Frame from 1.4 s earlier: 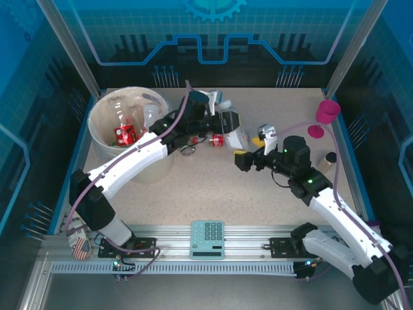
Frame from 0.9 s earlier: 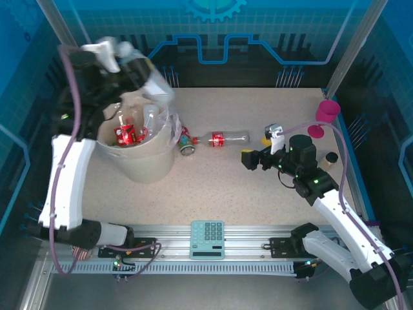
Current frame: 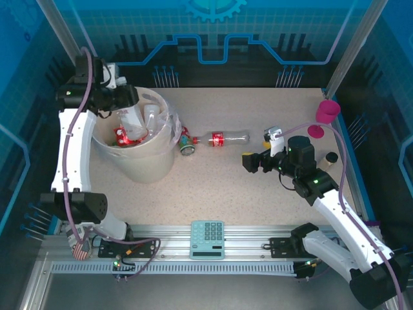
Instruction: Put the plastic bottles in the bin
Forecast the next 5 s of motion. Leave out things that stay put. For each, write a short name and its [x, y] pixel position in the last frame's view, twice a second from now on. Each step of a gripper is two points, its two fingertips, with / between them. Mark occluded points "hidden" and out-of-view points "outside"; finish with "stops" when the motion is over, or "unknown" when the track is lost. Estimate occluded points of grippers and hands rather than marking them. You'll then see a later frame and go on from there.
clear bottle with white label: [130, 112] [130, 116] [130, 120] [130, 124] [130, 125] [130, 124] [130, 124] [130, 124] [130, 124] hidden [130, 124]
cola bottle with red cap: [221, 139] [221, 139] [221, 139] [221, 139] [221, 139] [221, 139] [221, 139] [221, 140] [226, 136] [240, 119] [225, 116]
robot's left gripper: [119, 101]/[134, 98] [128, 115]/[142, 112] [116, 101]/[140, 98] [124, 112]/[134, 110] [123, 111]/[141, 107] [113, 105]/[136, 100] [137, 124]/[158, 119] [135, 120]/[156, 115] [137, 120]/[157, 114] [156, 111]/[173, 106] [208, 115]/[228, 110]
robot's right gripper: [243, 154]/[263, 144] [243, 154]/[262, 145] [242, 155]/[261, 146] [241, 155]/[260, 146] [239, 150]/[259, 139] [235, 144]/[249, 127] [237, 146]/[242, 127] [236, 149]/[238, 133] [240, 149]/[242, 139] [251, 140]/[260, 132] [231, 145]/[242, 137]

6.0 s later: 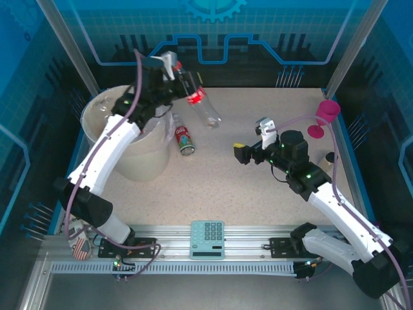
clear bottle with white label: hidden [130, 124] [130, 124] [130, 124] [135, 121] [133, 121] [132, 120] [134, 118] [142, 113] [149, 109] [155, 109]
cola bottle with red cap: [197, 97] [108, 84] [97, 102] [104, 114] [116, 114] [114, 113] [109, 115] [115, 117] [123, 111] [130, 106] [134, 106]
white bin with plastic liner: [130, 132] [130, 132] [130, 132] [130, 132] [130, 132] [130, 132] [130, 132] [131, 131] [138, 127] [145, 123] [150, 123]
robot's left gripper: [186, 83]/[198, 79] [84, 67]/[101, 60] [77, 89]/[95, 84] [93, 105]/[110, 102] [108, 106]/[125, 104] [108, 103]/[134, 100] [90, 105]/[114, 102] [103, 111]/[117, 108] [111, 107]/[125, 105] [124, 102]/[139, 99] [125, 111]/[146, 107]
robot's right gripper: [236, 144]/[256, 131] [237, 154]/[257, 142] [237, 155]/[256, 143] [237, 157]/[256, 144] [236, 158]/[254, 146] [235, 160]/[253, 147] [233, 160]/[251, 149] [232, 160]/[250, 149] [229, 162]/[246, 150] [210, 155]/[229, 148] [191, 144]/[210, 138]

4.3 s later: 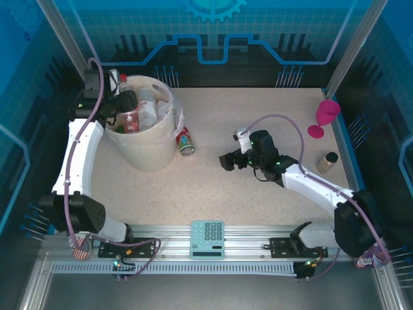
clear bottle with white label: [146, 109] [152, 109] stops
bottle with red and green label: [183, 136] [186, 134] [189, 133] [192, 133] [201, 130] [221, 120] [231, 118] [232, 118] [225, 109] [166, 89] [96, 83]
robot's left gripper: [119, 103]/[133, 100] [125, 109]/[144, 106] [124, 111]/[148, 107] [114, 106]/[140, 101] [130, 109]/[153, 103] [166, 100]/[185, 93] [207, 105]/[226, 98] [218, 105]/[230, 100] [219, 95]/[229, 91] [153, 68]/[164, 63] [59, 71]/[76, 63]
robot's right gripper: [222, 157]/[241, 147] [196, 148]/[215, 142] [191, 147]/[208, 141] [194, 148]/[206, 144] [205, 147]/[216, 144] [232, 138]/[243, 135] [234, 143]/[245, 139] [235, 143]/[246, 138] [231, 146]/[251, 136] [241, 144]/[263, 135] [235, 153]/[255, 143]

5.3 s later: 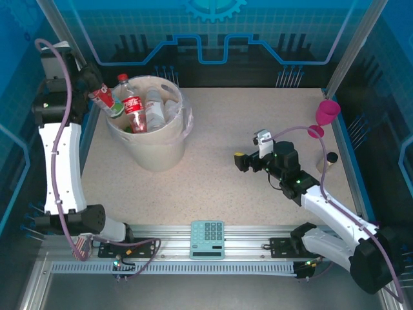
clear bottle with white label: [154, 110] [157, 107] [160, 104] [172, 101] [197, 102] [216, 103] stops
cola bottle with red cap: [133, 106] [137, 103] [142, 104] [154, 102] [179, 101] [198, 100] stops
bottle with red and green label: [97, 91] [114, 105] [124, 111] [135, 109] [160, 106] [181, 104] stops
white bin with plastic liner: [150, 123] [150, 123] [151, 122] [162, 121] [184, 121] [203, 121] stops
robot's left gripper: [75, 78]/[90, 72] [95, 84]/[111, 81] [111, 97]/[125, 95] [126, 96]/[139, 94] [154, 89]/[166, 88] [175, 89]/[189, 90] [169, 92]/[190, 94] [133, 99]/[159, 100] [124, 144]/[148, 142] [128, 145]/[150, 143] [134, 145]/[156, 144]
robot's right gripper: [237, 153]/[257, 143] [237, 154]/[257, 144] [237, 155]/[257, 144] [237, 154]/[257, 144] [241, 152]/[262, 142] [244, 151]/[266, 142] [243, 151]/[265, 141] [244, 148]/[267, 140] [265, 150]/[288, 148] [272, 150]/[294, 149] [269, 144]/[291, 142]

